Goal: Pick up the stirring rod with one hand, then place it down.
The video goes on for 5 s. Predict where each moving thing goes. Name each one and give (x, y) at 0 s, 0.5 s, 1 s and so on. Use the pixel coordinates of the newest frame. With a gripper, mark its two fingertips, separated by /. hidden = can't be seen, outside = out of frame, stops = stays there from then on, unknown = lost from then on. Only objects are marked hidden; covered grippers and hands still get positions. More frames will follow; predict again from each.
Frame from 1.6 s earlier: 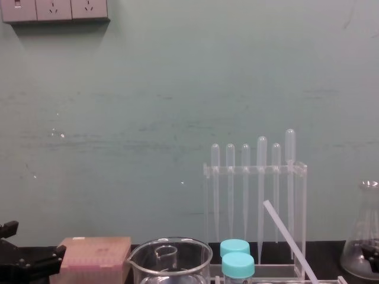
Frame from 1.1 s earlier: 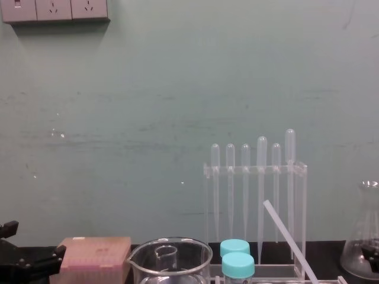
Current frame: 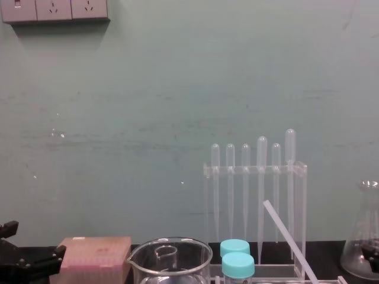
translucent white stirring rod: (306, 266) (306, 266) (306, 266) (306, 266) (306, 266) (306, 266) (306, 266) (306, 266) (307, 265) (308, 264) (309, 237)
right black gripper: (364, 250)/(378, 225) (362, 222)/(378, 198) (359, 194)/(378, 170) (342, 176)/(366, 150) (264, 192)/(299, 162) (264, 222)/(295, 199) (259, 244)/(289, 223) (261, 241)/(286, 224) (268, 237)/(281, 227) (274, 234)/(279, 230) (279, 202)/(284, 198)

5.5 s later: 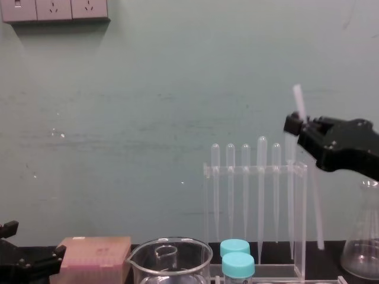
translucent white stirring rod: (311, 167) (320, 178) (320, 179) (320, 179) (320, 179) (320, 179) (320, 179) (320, 179) (325, 184) (330, 189) (329, 201)
right black gripper: (288, 123)/(294, 119) (300, 134)/(306, 130) (299, 135)/(306, 130) (299, 135)/(306, 130) (299, 135)/(306, 131) (299, 135)/(306, 131) (299, 135)/(306, 131) (299, 135)/(306, 131) (303, 137)/(310, 133) (305, 141)/(313, 136) (304, 153)/(311, 148)

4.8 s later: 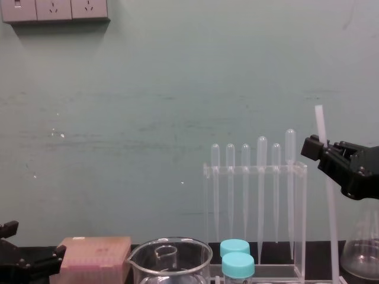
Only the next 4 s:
translucent white stirring rod: (330, 196) (327, 209) (316, 238) (313, 248) (311, 257) (308, 266) stops
right black gripper: (305, 147)/(312, 143) (301, 162)/(309, 157) (288, 194)/(294, 190) (283, 202)/(291, 196) (279, 210)/(287, 203) (274, 218)/(284, 209) (267, 222)/(289, 206) (266, 215)/(295, 195) (325, 220)/(355, 198)

